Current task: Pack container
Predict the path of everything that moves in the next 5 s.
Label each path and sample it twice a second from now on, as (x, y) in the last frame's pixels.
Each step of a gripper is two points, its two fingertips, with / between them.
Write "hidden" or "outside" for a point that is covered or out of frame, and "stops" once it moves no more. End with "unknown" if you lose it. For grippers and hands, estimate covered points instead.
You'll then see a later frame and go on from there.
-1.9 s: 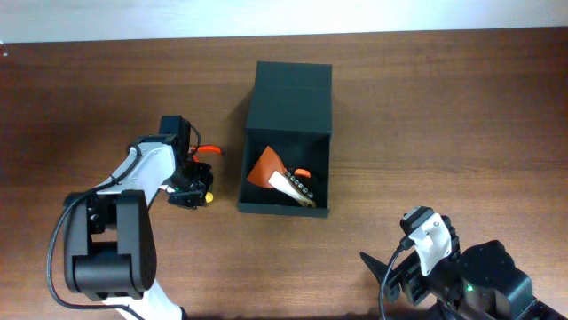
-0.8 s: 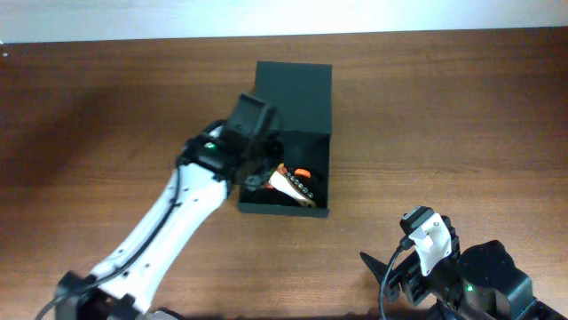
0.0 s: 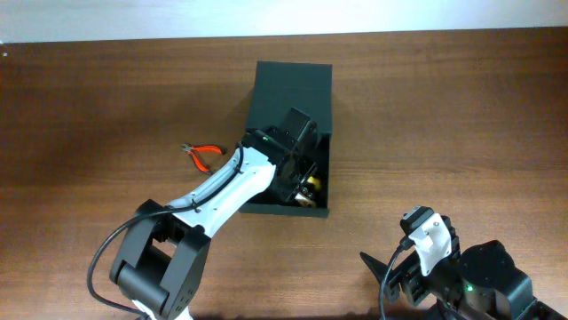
red-handled pliers: (202, 156) hidden hidden hidden (202, 156) (202, 158) (201, 159) (196, 141) (212, 124) (264, 145) (291, 160)
robot's left gripper: (296, 189)/(307, 174) (253, 165)/(268, 137) (170, 172)/(193, 142) (187, 184)/(206, 163) (192, 174)/(206, 159) (196, 179)/(204, 170) (199, 176)/(201, 174) (196, 163)/(198, 162) (213, 140)/(215, 138) (270, 164)/(272, 162) (290, 180)/(291, 178)

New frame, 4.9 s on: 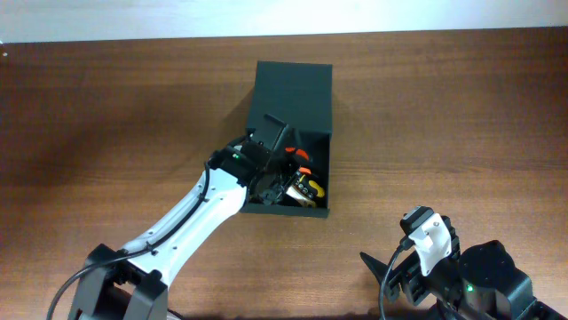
red-handled pliers: (289, 159) (298, 164) (305, 165) stops
robot's left gripper: (290, 179)/(291, 177) (297, 185)/(299, 183) (288, 194)/(310, 167) (234, 160)/(270, 140) (193, 152)/(238, 147) (189, 159)/(235, 155) (203, 143)/(220, 141) (204, 108)/(204, 108) (227, 116)/(227, 116) (236, 124)/(236, 124) (246, 135)/(246, 135)
robot's right gripper: (363, 254)/(402, 219) (363, 254)/(402, 219) (363, 254)/(402, 219) (363, 254)/(402, 219) (363, 254)/(402, 219) (362, 254)/(401, 218) (348, 223)/(389, 189) (373, 111)/(373, 111) (359, 124)/(359, 124) (351, 136)/(351, 136) (346, 139)/(346, 139)

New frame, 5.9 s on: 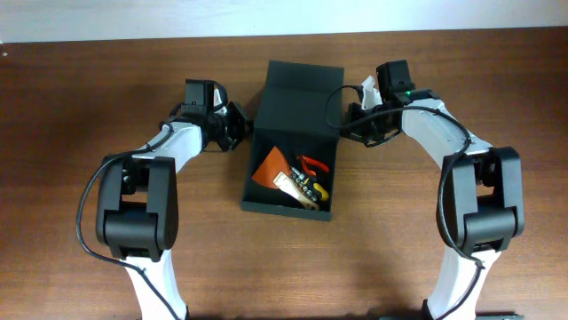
black box with hinged lid: (295, 142) (291, 138) (287, 133) (284, 129) (283, 118) (282, 105) (277, 110) (272, 111) (267, 105) (264, 115) (263, 132)
yellow and black screwdriver: (313, 186) (311, 180) (309, 176) (307, 172) (303, 163) (302, 156) (301, 160) (294, 161) (284, 159) (282, 170) (282, 184)
red-handled pliers: (311, 166) (309, 161) (306, 157) (303, 153) (300, 143) (298, 135) (295, 139) (289, 141) (282, 137) (280, 148) (280, 163)
orange scraper with wooden handle: (282, 179) (281, 174) (278, 170) (276, 167) (272, 158) (271, 152) (270, 158) (263, 158) (253, 152) (250, 161) (251, 175)
metal socket set on rail: (304, 187) (301, 181) (299, 177) (297, 173) (293, 165) (292, 159) (291, 163) (284, 164) (275, 161) (272, 172) (273, 185)
robot's left gripper: (256, 125)/(256, 125) (256, 116)/(256, 116) (248, 114)/(248, 114) (247, 109)/(247, 109) (246, 97)/(246, 97) (243, 91)/(243, 91) (241, 100)/(241, 100) (235, 99)/(235, 99) (234, 73)/(234, 73) (235, 99)/(235, 99) (228, 115)/(228, 115)
robot's right gripper: (337, 132)/(337, 132) (334, 127)/(334, 127) (329, 123)/(329, 123) (328, 117)/(328, 117) (328, 106)/(328, 106) (325, 101)/(325, 101) (320, 101)/(320, 101) (315, 103)/(315, 103) (314, 103)/(314, 103) (315, 111)/(315, 111) (311, 129)/(311, 129)

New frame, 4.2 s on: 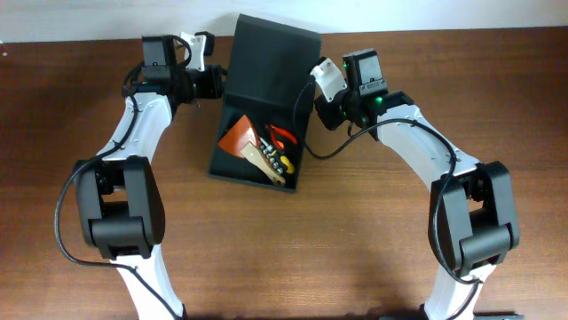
black box with hinged lid: (265, 103) (264, 122) (263, 138) (269, 141) (274, 141) (276, 141) (275, 139) (271, 139) stops
yellow and black screwdriver: (280, 158) (283, 178) (282, 185) (284, 187) (285, 188) (287, 186) stops
red-handled pliers: (280, 136) (280, 157) (280, 164) (285, 166) stops
orange scraper with wooden handle: (249, 149) (251, 169) (250, 177) (254, 176) stops
metal socket set on rail: (271, 160) (274, 179) (272, 186) (275, 187) (276, 188) (277, 186) stops
robot's left gripper: (235, 80)/(235, 80) (233, 106)/(233, 106) (227, 115)/(227, 115) (236, 111)/(236, 111) (224, 105)/(224, 105) (240, 106)/(240, 106) (242, 94)/(242, 94) (245, 86)/(245, 86) (230, 95)/(230, 95) (235, 103)/(235, 103) (239, 99)/(239, 99)
robot's right gripper: (315, 102)/(315, 102) (313, 121)/(313, 121) (311, 130)/(311, 130) (325, 121)/(325, 121) (339, 131)/(339, 131) (325, 124)/(325, 124) (323, 116)/(323, 116) (319, 100)/(319, 100) (327, 112)/(327, 112) (323, 118)/(323, 118) (313, 106)/(313, 106)

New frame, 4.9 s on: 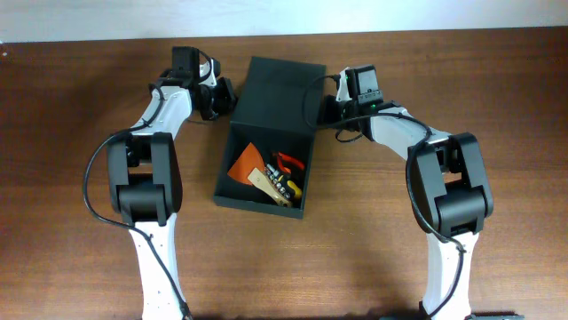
black box with hinged lid: (271, 138) (269, 129) (264, 119) (261, 122) (257, 147) (256, 179) stops
robot's left gripper: (239, 101)/(239, 101) (239, 88)/(239, 88) (237, 87)/(237, 87) (229, 92)/(229, 92) (220, 105)/(220, 105) (193, 124)/(193, 124) (166, 140)/(207, 133) (141, 140)/(193, 139) (141, 227)/(197, 229) (140, 239)/(197, 241) (121, 200)/(180, 199)
robot's right gripper: (315, 112)/(315, 112) (309, 98)/(309, 98) (305, 94)/(305, 94) (304, 100)/(304, 100) (306, 121)/(306, 121) (325, 147)/(325, 147) (322, 160)/(358, 139) (368, 216)/(410, 185) (380, 251)/(422, 221) stops

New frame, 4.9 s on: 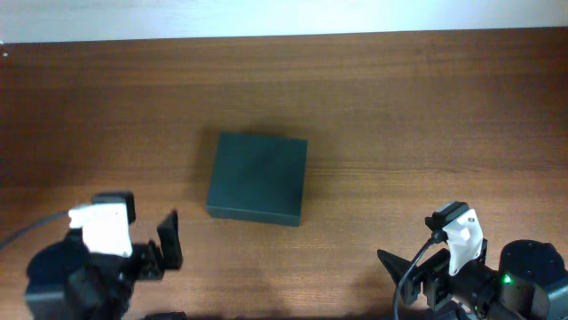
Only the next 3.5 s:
robot's left gripper: (121, 211)/(180, 209) (141, 218)/(191, 216) (152, 233)/(197, 231) stops
robot's right gripper: (380, 251)/(422, 221) (380, 251)/(422, 221) (380, 251)/(422, 221) (380, 251)/(422, 221) (392, 240)/(439, 217) (401, 227)/(448, 220) (395, 233)/(439, 229) (394, 239)/(437, 234)

